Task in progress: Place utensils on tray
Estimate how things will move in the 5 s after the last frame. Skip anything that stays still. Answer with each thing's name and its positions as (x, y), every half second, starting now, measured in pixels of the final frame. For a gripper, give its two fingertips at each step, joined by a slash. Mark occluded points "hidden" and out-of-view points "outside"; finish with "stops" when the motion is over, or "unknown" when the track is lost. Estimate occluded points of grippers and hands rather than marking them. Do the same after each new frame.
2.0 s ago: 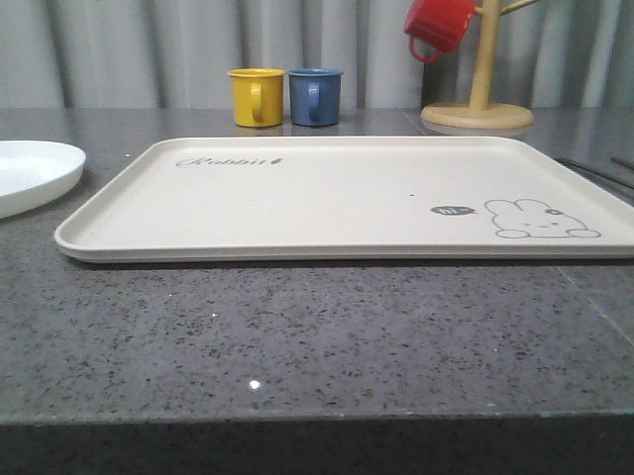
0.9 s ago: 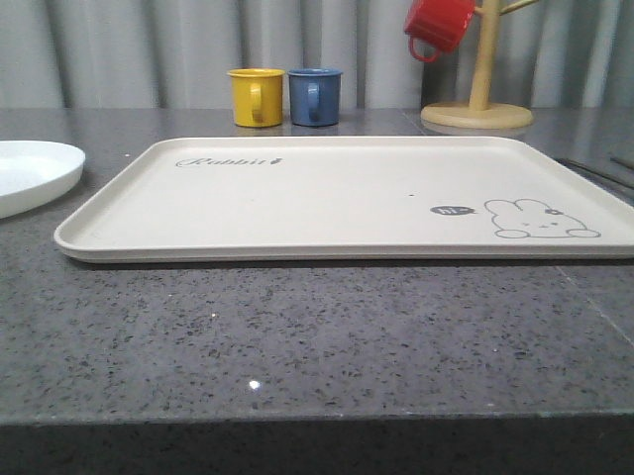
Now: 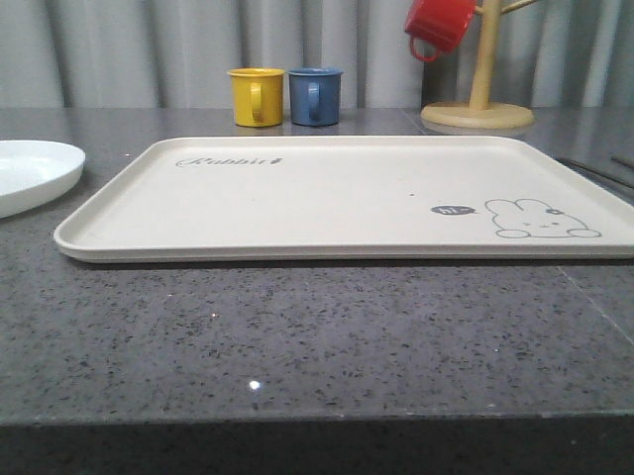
white plate: (28, 177) (28, 177) (28, 177) (28, 177) (28, 177) (57, 134) (92, 82) (173, 61) (243, 167) (246, 183) (246, 183)
robot's left gripper: outside outside outside outside outside/(22, 185) outside/(9, 198) (29, 113)/(30, 114) (243, 50)/(244, 50) (301, 170)/(302, 171) (305, 106)/(329, 123) outside

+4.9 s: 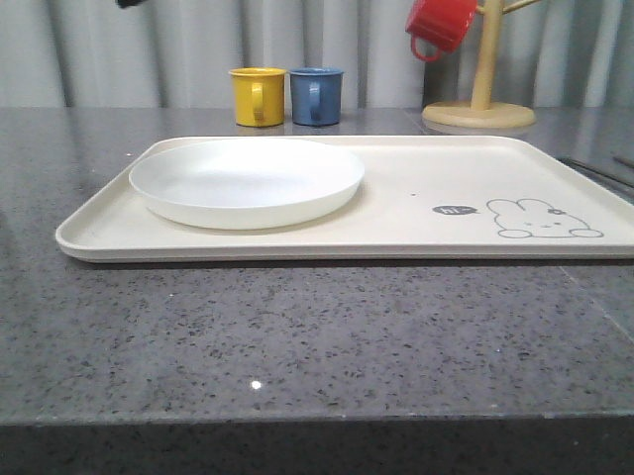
metal fork: (606, 176) (606, 176) (606, 176) (606, 176) (606, 176) (606, 176) (606, 176) (606, 176) (614, 159) (596, 131) (535, 117)
robot's right gripper: outside outside outside outside outside outside outside (632, 185)/outside outside outside (461, 117)/(469, 117)

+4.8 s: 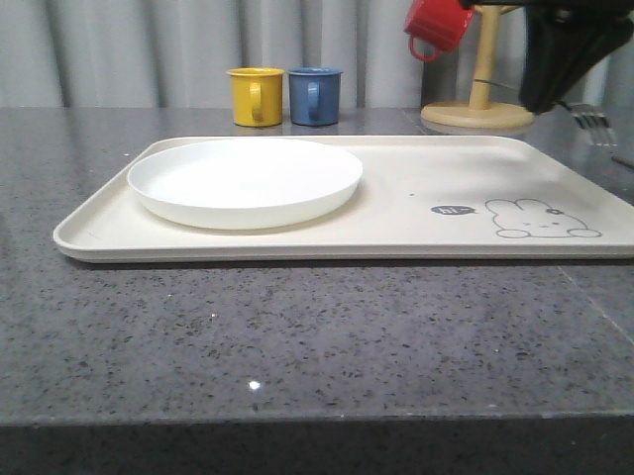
metal fork: (555, 105) (501, 138) (446, 172) (413, 192) stops
pair of metal chopsticks: (625, 163) (625, 163) (625, 163) (625, 163) (625, 163) (625, 163) (625, 163) (625, 163) hidden hidden (527, 141)
robot's right gripper: (533, 100)/(541, 100) (427, 152)/(435, 152) (409, 181)/(416, 181) (389, 166)/(428, 170) (507, 93)/(555, 91) outside outside outside outside outside (516, 143)/(535, 144)

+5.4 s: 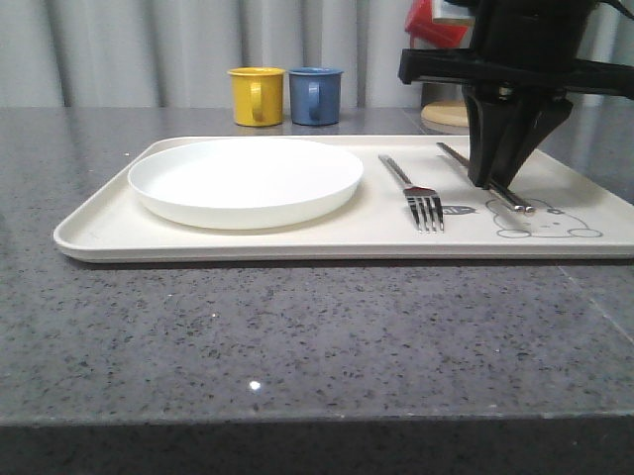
pair of metal chopsticks: (486, 179) (485, 184) (483, 188) (484, 193) stops
robot's right gripper: (484, 175)/(503, 177) (480, 182)/(499, 183) (479, 183)/(500, 185) (482, 173)/(520, 175) outside outside outside outside outside (570, 134)/(579, 135) (537, 173)/(546, 174)

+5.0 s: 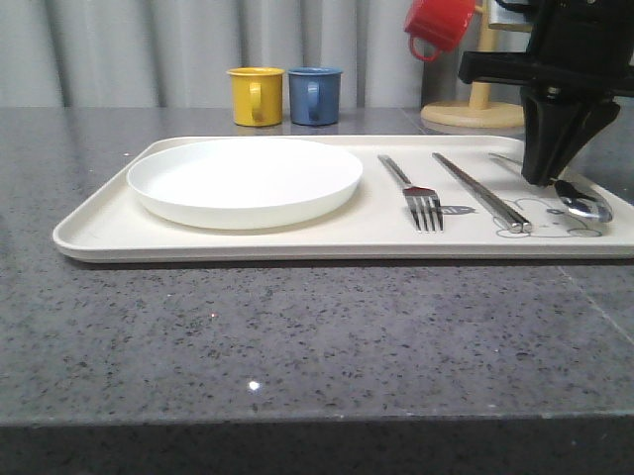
robot's right gripper: (537, 173)/(546, 174) (534, 177)/(549, 179) (520, 153)/(563, 159) outside outside outside outside outside stops

